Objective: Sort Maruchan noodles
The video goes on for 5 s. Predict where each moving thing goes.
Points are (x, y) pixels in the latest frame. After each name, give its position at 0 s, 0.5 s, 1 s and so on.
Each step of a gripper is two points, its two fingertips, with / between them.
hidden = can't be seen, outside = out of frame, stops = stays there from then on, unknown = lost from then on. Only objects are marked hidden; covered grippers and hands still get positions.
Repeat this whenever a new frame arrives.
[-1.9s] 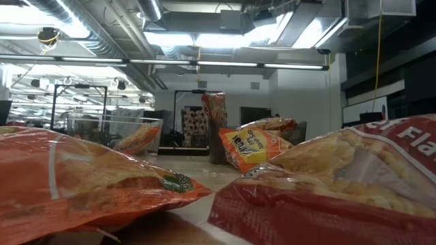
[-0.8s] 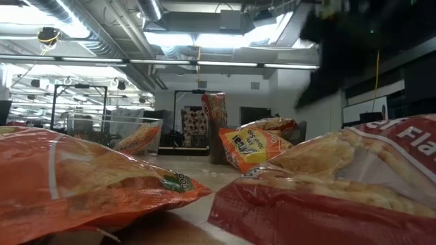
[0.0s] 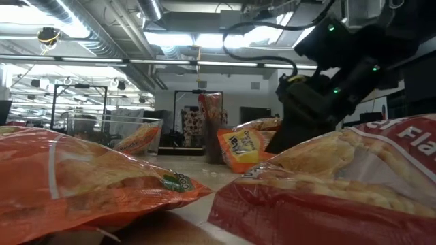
orange Maruchan noodle packet: (251, 150) (251, 146) (247, 95) (238, 24) (241, 16) (239, 15) (236, 14) (234, 13) (233, 15) stops
robot's left gripper: outside outside outside (170, 4)/outside outside outside (198, 0)/outside (182, 39)/(184, 19) (206, 11)/outside (231, 13)/outside (231, 14)/outside
robot's right gripper: (264, 156)/(275, 166) (265, 161)/(266, 164) (243, 90)/(243, 92) (238, 22)/(237, 23) (241, 9)/(241, 11) (241, 5)/(240, 6) (237, 13)/(237, 14) (234, 7)/(234, 8) stops

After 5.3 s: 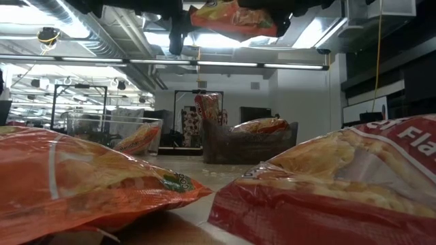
orange Maruchan noodle packet: (234, 19) (197, 41) (161, 62) (127, 79) (99, 97) (107, 120) (99, 133) (91, 139) stops
robot's left gripper: (230, 16)/outside (217, 34)/(220, 26) (174, 43)/(178, 39) (118, 64)/(123, 63) (96, 88)/(101, 87) (102, 112)/(107, 110) (98, 118)/(107, 115) (100, 99)/(112, 93) (126, 53)/(133, 39) stops
robot's right gripper: (238, 2)/(236, 12) (246, 29)/(244, 41) (251, 43)/(250, 52) (257, 52)/(255, 60) (258, 51)/(255, 60) (257, 50)/(255, 59) (259, 49)/(255, 59) (260, 46)/(256, 58) (211, 50)/(198, 57) (115, 110)/(111, 111) (127, 134)/(129, 135)

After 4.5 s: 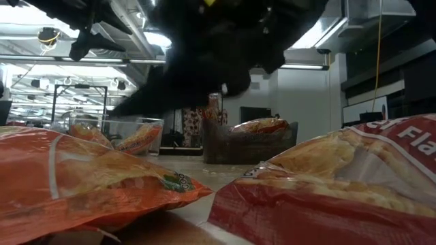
orange noodle packet with white back: hidden hidden hidden hidden (92, 155) (116, 133) (147, 105) (189, 57) (204, 36) (210, 29) (212, 25)
robot's left gripper: (127, 50)/(133, 35) (127, 50)/(133, 36) (127, 51)/(133, 37) (126, 52)/(133, 39) (126, 52)/(133, 39) (126, 52)/(133, 38) (126, 55)/(134, 42) (131, 60)/(139, 47) (159, 37)/(162, 21) (180, 30)/(181, 15) (196, 18)/outside
robot's right gripper: (115, 110)/(111, 111) (127, 134)/(129, 135) (112, 136)/(124, 138) (95, 160)/(109, 163) (103, 168)/(105, 169) (130, 135)/(130, 135) (160, 65)/(160, 65) (197, 26)/(197, 26) (214, 4)/(214, 4) outside outside

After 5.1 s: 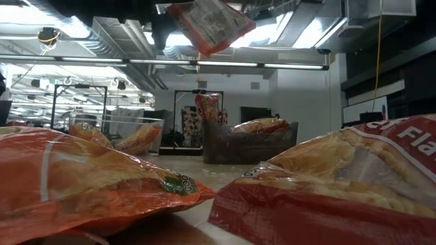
orange noodle packet with white back: (213, 24) (215, 26) (213, 42) (166, 75) (142, 81) (122, 102) (118, 113) (123, 126) (137, 125) stops
clear plastic bin: (116, 135) (116, 135) (116, 135) (116, 135) (116, 135) (116, 135) (116, 135) (116, 135) (125, 135) stops
robot's left gripper: (198, 18)/outside (203, 25)/(203, 14) (201, 39)/(201, 36) (164, 66)/(165, 65) (139, 68)/(141, 69) (122, 95)/(123, 96) (117, 102)/(118, 103) (124, 115)/(130, 118) (145, 121)/(150, 120) (145, 121)/(150, 119) (146, 99)/(152, 96)
robot's right gripper: outside outside (226, 3)/(225, 1) outside (279, 8)/(278, 7) (280, 31)/(279, 28) (275, 32)/(274, 30) (275, 30)/(272, 30) (275, 29)/(273, 30) (275, 28)/(272, 30) (279, 20)/(271, 28)

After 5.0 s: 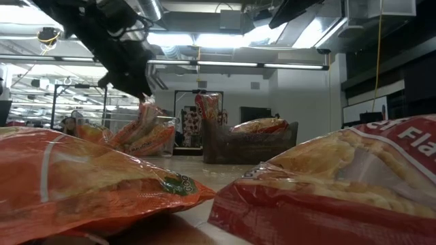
orange Maruchan noodle packet: (69, 184) (69, 184) (69, 184) (69, 184) (69, 178) (80, 157) (116, 95) (185, 20) hidden hidden hidden
robot's left gripper: (146, 99)/(152, 96) (154, 46)/(157, 34) (158, 23)/(160, 9) (158, 21)/(159, 5) (157, 23)/(159, 7) (157, 27)/(159, 12) (154, 34)/(159, 21) (158, 14)/outside outside outside outside
robot's right gripper: (279, 20)/(271, 28) outside/(230, 2) outside/(115, 15) outside/(2, 71) (24, 207)/(22, 194) (41, 192)/(41, 190) (112, 72)/(112, 73) outside outside outside outside

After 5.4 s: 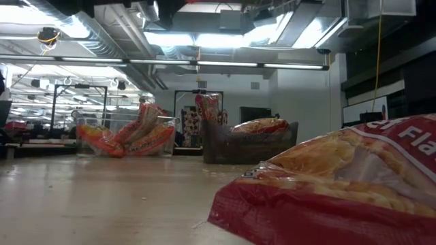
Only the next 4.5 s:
orange Maruchan noodle packet: (219, 0) (193, 19) (167, 37) (145, 54) (140, 65) (134, 75) (128, 87) (122, 103) (116, 119) (113, 125)
robot's left gripper: outside outside (184, 21)/(187, 16) (141, 62)/(144, 59) (131, 74)/(133, 69) (129, 86)/(131, 82) (128, 90)/(131, 85) (131, 86)/(136, 76) (127, 74)/(133, 64) (140, 56)/(141, 43)

